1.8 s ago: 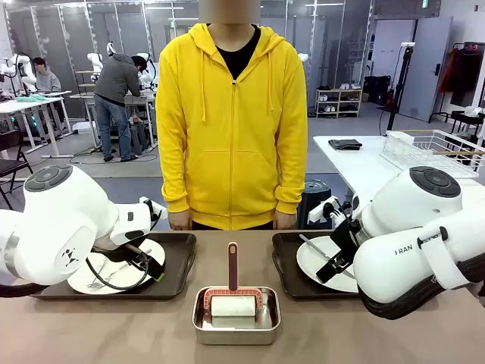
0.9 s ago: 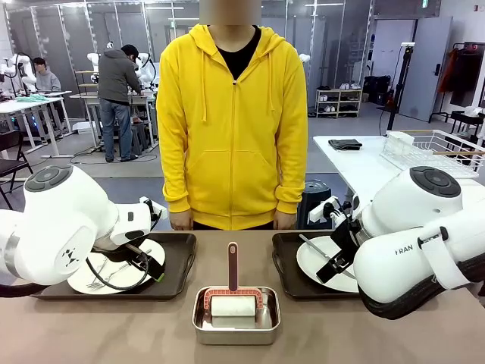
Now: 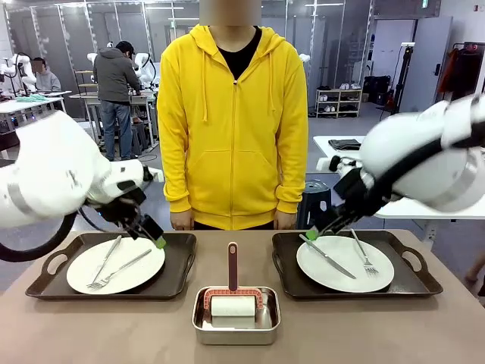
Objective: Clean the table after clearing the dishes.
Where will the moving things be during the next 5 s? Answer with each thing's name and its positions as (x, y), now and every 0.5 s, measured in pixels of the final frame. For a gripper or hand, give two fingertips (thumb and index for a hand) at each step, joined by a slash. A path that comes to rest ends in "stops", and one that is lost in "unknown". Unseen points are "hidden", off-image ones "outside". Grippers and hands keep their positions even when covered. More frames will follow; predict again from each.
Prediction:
dark brown tray: (115, 265) (115, 265) (115, 265) (115, 265) (115, 265) (115, 265) (115, 265) (115, 265) (130, 254) (154, 234) (247, 190)
white plate: (116, 265) (116, 265) (116, 265) (116, 265) (116, 265) (116, 265) (116, 265) (116, 265) (130, 253) (153, 231) (247, 188)
silver knife: (107, 259) (107, 259) (107, 259) (107, 259) (107, 259) (107, 259) (107, 259) (107, 259) (119, 247) (139, 228) (236, 189)
silver fork: (119, 270) (119, 270) (119, 270) (119, 270) (119, 270) (119, 270) (119, 270) (119, 270) (133, 257) (157, 236) (251, 190)
hand on the left: (192, 227)/(187, 234) (192, 227)/(187, 234) (192, 227)/(187, 234) (192, 227)/(187, 234) (192, 227)/(187, 234) (193, 227)/(189, 234) (164, 222)/(159, 229) (111, 224)/(103, 231) (93, 223)/(84, 230) (102, 215)/(92, 222) (209, 191)/(201, 197)
hand on the right: (275, 226)/(280, 233) (275, 226)/(279, 233) (274, 226)/(279, 233) (274, 226)/(279, 233) (274, 226)/(279, 233) (275, 226)/(280, 233) (259, 220)/(260, 227) (216, 224)/(219, 235) (202, 223)/(208, 233) (213, 211)/(221, 217) (259, 173)/(266, 174)
robot's left gripper: (161, 247)/(138, 237) (143, 202)/(134, 211) (69, 193)/(76, 217) outside outside stops
robot's right gripper: (333, 233)/(311, 239) (335, 215)/(323, 202) (381, 207)/(375, 181) (467, 215)/(468, 181) outside stops

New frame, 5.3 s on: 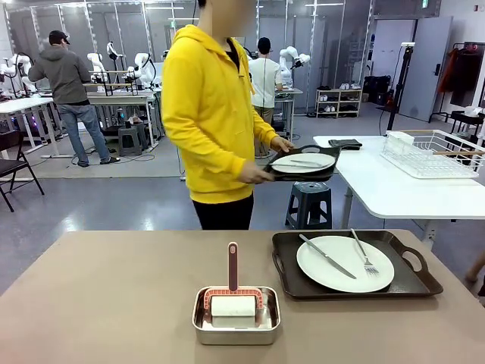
dark brown tray: (303, 163) (336, 157) (358, 158) (368, 165) stops
white plate: (303, 162) (334, 156) (357, 158) (367, 163) stops
silver knife: (294, 165) (327, 159) (353, 160) (365, 165) (366, 165) (367, 165) (366, 162) (363, 152) (363, 130) (361, 120) (359, 115)
silver fork: (307, 162) (336, 155) (359, 157) (368, 162) stops
dark gray cloth: (345, 144) (345, 144) (345, 144) (345, 144) (345, 144) (345, 144) (345, 141) (346, 125) (363, 121) (363, 118) (353, 110)
hand on the left: (273, 177)/(267, 182) (329, 170)/(322, 176) (360, 171)/(354, 176) (366, 175)/(361, 180) (354, 174)/(350, 179) (348, 171)/(345, 175) (362, 160)/(366, 159) (363, 154)/(368, 152) (364, 134)/(367, 131) (359, 128)/(362, 125) (352, 126)/(356, 123)
hand on the right: (286, 150)/(294, 148) (307, 147)/(312, 144) (325, 147)/(330, 145) outside outside (335, 143)/(340, 142) outside (345, 119)/(351, 120) (352, 112)/(362, 115) (354, 110)/(366, 116) (355, 106)/(366, 115)
robot's left gripper: outside (11, 170)/(14, 189) (103, 179)/(102, 183) (154, 241)/(155, 232) (159, 250)/(160, 239) (159, 249)/(160, 238) (197, 243)/(200, 230) (210, 243)/(215, 232) (226, 253)/(231, 240) (231, 265)/(236, 252) (232, 271)/(237, 257)

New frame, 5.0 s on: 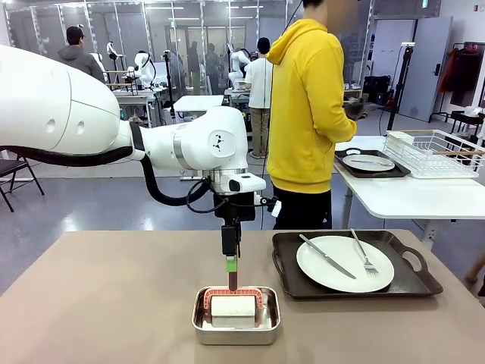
silver knife: (359, 115) (381, 116) (393, 122) (394, 134) stops
silver fork: (370, 162) (370, 162) (370, 162) (370, 162) (370, 162) (369, 157) (365, 144) (362, 130) (359, 130) (374, 128) (400, 117)
pink lint roller: (233, 290) (233, 291) (233, 291) (233, 291) (231, 285) (217, 259) (186, 245) (174, 255) (174, 255) (174, 257) (174, 263)
dark gray cloth: (353, 110) (338, 127) hidden hidden hidden hidden (355, 141) (360, 129) (357, 131) (350, 134) (341, 130)
hand on the left: (352, 126)/(356, 123) (380, 119)/(384, 120) (393, 126)/(397, 127) (390, 146)/(395, 144) (369, 162)/(376, 160) (368, 158)/(374, 156) (363, 144)/(368, 142) (357, 132)/(362, 130) (353, 134)/(358, 132) (370, 130)/(374, 130) (401, 116)/(403, 120)
hand on the right: (355, 106)/(366, 115) outside outside outside outside outside outside (362, 124)/(370, 132) (360, 123)/(368, 130) outside outside
robot's left gripper: (232, 271)/(237, 257) (232, 278)/(237, 264) (232, 279)/(234, 271) (233, 276)/(234, 274) (233, 275)/(234, 272) (222, 233)/(219, 231) (178, 225)/(171, 225) (169, 240)/(162, 240) (170, 238)/(162, 239) (167, 237)/(160, 239) (169, 246)/(163, 249)

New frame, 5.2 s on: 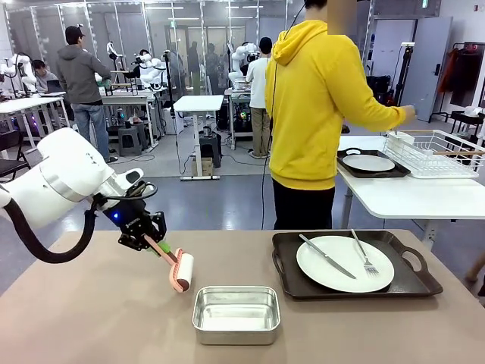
white plate: (368, 163) (368, 163) (368, 163) (368, 163) (369, 149) (359, 138) (360, 138) (361, 138) (362, 137) (391, 126) (420, 114)
silver fork: (411, 113) (412, 121) (408, 137) stops
pink lint roller: (174, 265) (170, 271) (158, 272) (127, 274) (75, 278) (49, 278) (46, 263) (42, 247) (39, 232) stops
dark gray cloth: (337, 129) hidden (336, 132) (349, 137) (361, 130) (372, 132) (372, 132) (373, 131) (373, 131) (363, 130) (353, 128)
hand on the left: (413, 111)/(415, 115) (414, 122)/(415, 129) (413, 138)/(412, 147) (372, 167)/(377, 171) (370, 149)/(374, 153) (359, 140)/(365, 143) (360, 138)/(366, 142) (362, 136)/(367, 141) (363, 135)/(368, 140) (396, 119)/(399, 125) (428, 103)/(431, 109)
hand on the right: outside outside outside outside (357, 125)/(366, 130) (365, 127)/(375, 130) (365, 126)/(375, 130) (365, 126)/(376, 130) (365, 126)/(376, 130) (360, 127)/(368, 131) (354, 128)/(361, 132)
robot's left gripper: (167, 250)/(161, 253) (162, 256)/(156, 260) (149, 258)/(143, 261) (114, 261)/(109, 264) (68, 264)/(61, 267) (41, 264)/(33, 266) (33, 253)/(25, 254) (31, 215)/(23, 214) stops

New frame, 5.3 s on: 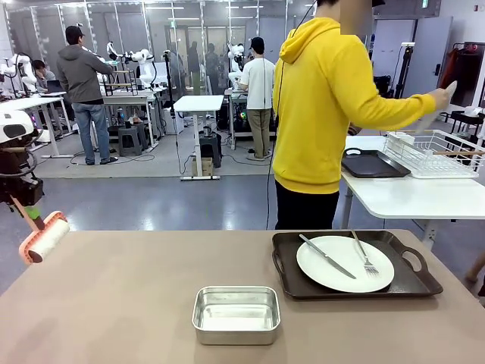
white plate: (437, 107) (450, 133) (451, 141) stops
pink lint roller: (41, 231) (127, 202) (208, 249) (222, 254) (233, 263) (233, 283) (230, 290) stops
dark gray cloth: (347, 127) hidden hidden hidden (345, 138) (345, 145) stops
hand on the left: (448, 93)/(450, 100) (462, 104)/(468, 112) (470, 121)/(478, 127) (410, 147)/(411, 154) (356, 172)/(351, 180) (333, 188)/(322, 192) (331, 186)/(318, 190) (327, 189)/(313, 193) (324, 190)/(312, 195) (274, 198)/(267, 203) (200, 208)/(194, 213)
hand on the right: (351, 129)/(356, 133) outside outside outside (340, 137)/(347, 141) (336, 141)/(342, 143) outside outside (322, 166)/(321, 172) (305, 173)/(306, 180) (274, 190)/(278, 198)
robot's left gripper: (33, 215)/(25, 215) (123, 189)/(120, 185) (205, 237)/(208, 230) (230, 241)/(232, 235) (231, 248)/(234, 241) (233, 272)/(235, 266) (229, 278)/(230, 271) (231, 282)/(233, 276) (231, 279)/(233, 274) (232, 279)/(236, 268) (233, 268)/(240, 250)

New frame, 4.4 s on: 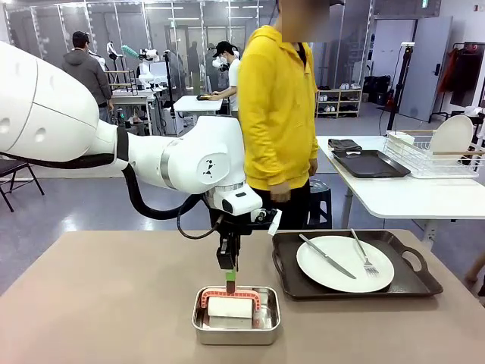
dark brown tray: (352, 264) (352, 264) (352, 264) (352, 264) (352, 264) (352, 264) (352, 264) (352, 264) (352, 264) (352, 264) (338, 256)
white plate: (346, 264) (346, 264) (346, 264) (346, 264) (346, 264) (346, 264) (346, 264) (346, 264) (346, 264) (346, 264) (334, 255)
silver knife: (328, 257) (328, 257) (328, 257) (328, 257) (328, 257) (328, 257) (328, 257) (328, 257) (328, 257) (328, 257) (320, 252)
silver fork: (364, 254) (364, 254) (364, 254) (364, 254) (364, 254) (364, 254) (364, 254) (364, 254) (364, 254) (364, 254) (349, 243)
hand on the left: (289, 196)/(282, 201) (215, 206)/(209, 211) (194, 209)/(189, 215) (205, 220)/(201, 226) (205, 226)/(201, 232) (199, 226)/(195, 233) (183, 227)/(178, 234) (187, 227)/(183, 234) (221, 221)/(216, 227) (258, 231)/(252, 241) (264, 236)/(258, 246)
hand on the right: (311, 170)/(311, 176) (280, 187)/(283, 194) (270, 206)/(273, 213) (282, 220)/(285, 226) (283, 225)/(287, 232) (277, 225)/(281, 233) (268, 226)/(273, 233) (268, 226)/(273, 234) (305, 223)/(314, 230) (373, 233)/(383, 236) (363, 225)/(374, 226)
robot's left gripper: (232, 280)/(235, 270) (234, 272)/(240, 255) (224, 261)/(232, 241) (224, 259)/(231, 239) (224, 260)/(231, 240) (210, 219)/(209, 211) (97, 199)/(94, 210) (29, 210)/(32, 228) (3, 229)/(4, 249) (5, 229)/(6, 248) outside

